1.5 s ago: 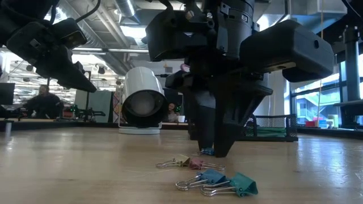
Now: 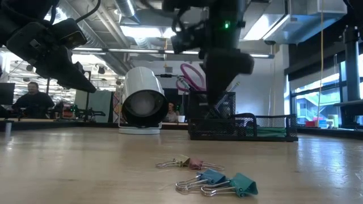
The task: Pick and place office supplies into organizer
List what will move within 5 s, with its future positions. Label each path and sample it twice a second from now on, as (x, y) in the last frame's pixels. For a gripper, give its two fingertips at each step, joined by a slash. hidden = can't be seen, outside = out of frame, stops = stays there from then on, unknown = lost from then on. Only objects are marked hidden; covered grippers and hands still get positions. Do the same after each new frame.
robot's right gripper: (211, 105)/(210, 103) (227, 126)/(226, 124) (227, 128)/(227, 124) (223, 122)/(223, 116) (179, 53)/(182, 59) outside (215, 30)/(208, 55) (229, 47)/(211, 68) (231, 100)/(204, 107) (258, 188)/(226, 170) (261, 189)/(232, 171)

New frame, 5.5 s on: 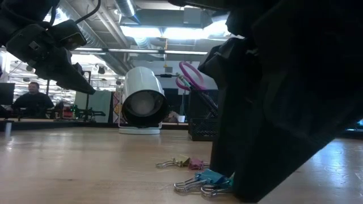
teal binder clip: (232, 186) (229, 184) (227, 184) (251, 184) hidden hidden hidden hidden hidden hidden hidden
robot's left gripper: (93, 92)/(90, 89) (93, 93)/(89, 90) (93, 93)/(89, 90) (93, 93)/(89, 89) (93, 93)/(89, 89) (90, 97)/(87, 93) (86, 102)/(82, 100) (86, 102)/(82, 100) (87, 102)/(84, 100) stops
robot's right gripper: outside/(222, 189) outside/(248, 202) outside (291, 115)/(278, 115) (215, 45)/(214, 46) (209, 80)/(208, 79) (212, 94)/(211, 93) (218, 115)/(217, 114) (214, 114)/(214, 112) stops

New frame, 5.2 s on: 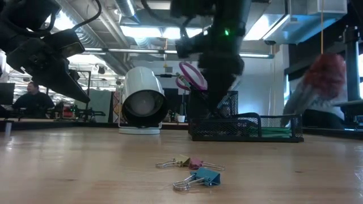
blue binder clip: (200, 179) (200, 179) (200, 179) (200, 179) (200, 179) (200, 179) (200, 179) (200, 179) (200, 179) (197, 179) (195, 132)
robot's right gripper: (211, 111)/(212, 108) (185, 41)/(184, 49) outside (200, 69)/(176, 78) (220, 162)/(194, 151) (218, 177)/(194, 164) (211, 185)/(190, 171) (214, 185)/(190, 170) (217, 187)/(194, 172) (213, 184)/(198, 175) (210, 177)/(202, 171)

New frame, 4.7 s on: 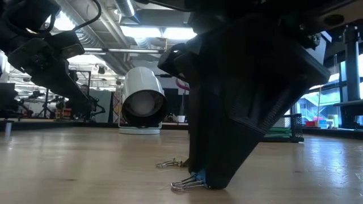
blue binder clip: (196, 180) (193, 101) hidden hidden hidden hidden hidden hidden hidden hidden hidden
robot's right gripper: (209, 182)/(201, 176) (201, 101)/(198, 102) (211, 76)/(211, 76) (225, 116)/(224, 114) (229, 121)/(228, 118) (227, 121)/(227, 117) (187, 66)/(190, 69) (192, 38)/(194, 51) (204, 74)/(202, 82) (186, 119)/(186, 121) (188, 140)/(189, 138)

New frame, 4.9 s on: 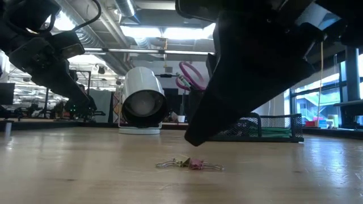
pink binder clip: (203, 165) (203, 165) (203, 165) (203, 165) (203, 165) (203, 165) (203, 164) (218, 164) (240, 122) (216, 98) (213, 101)
robot's right gripper: (189, 141)/(189, 138) (192, 147)/(194, 143) (195, 147)/(191, 141) (194, 165)/(192, 155) (196, 180)/(195, 168) (200, 194)/(199, 179) (201, 192)/(201, 185) (205, 186)/(205, 182) (233, 122)/(232, 121) (212, 99)/(213, 98) (208, 102)/(209, 101)

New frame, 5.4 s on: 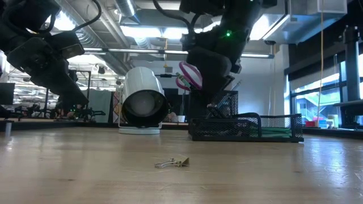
pink binder clip: (211, 105) (213, 112) (213, 113) (213, 113) (213, 113) (213, 113) (210, 127) hidden hidden hidden hidden
robot's right gripper: (203, 105)/(205, 105) (206, 112)/(208, 111) (206, 113)/(208, 111) (206, 112)/(208, 111) (206, 112)/(208, 111) (206, 112)/(208, 111) (205, 113)/(209, 111) (203, 112)/(209, 110) (175, 56)/(176, 62) (169, 5)/(162, 21) (185, 101)/(162, 100)

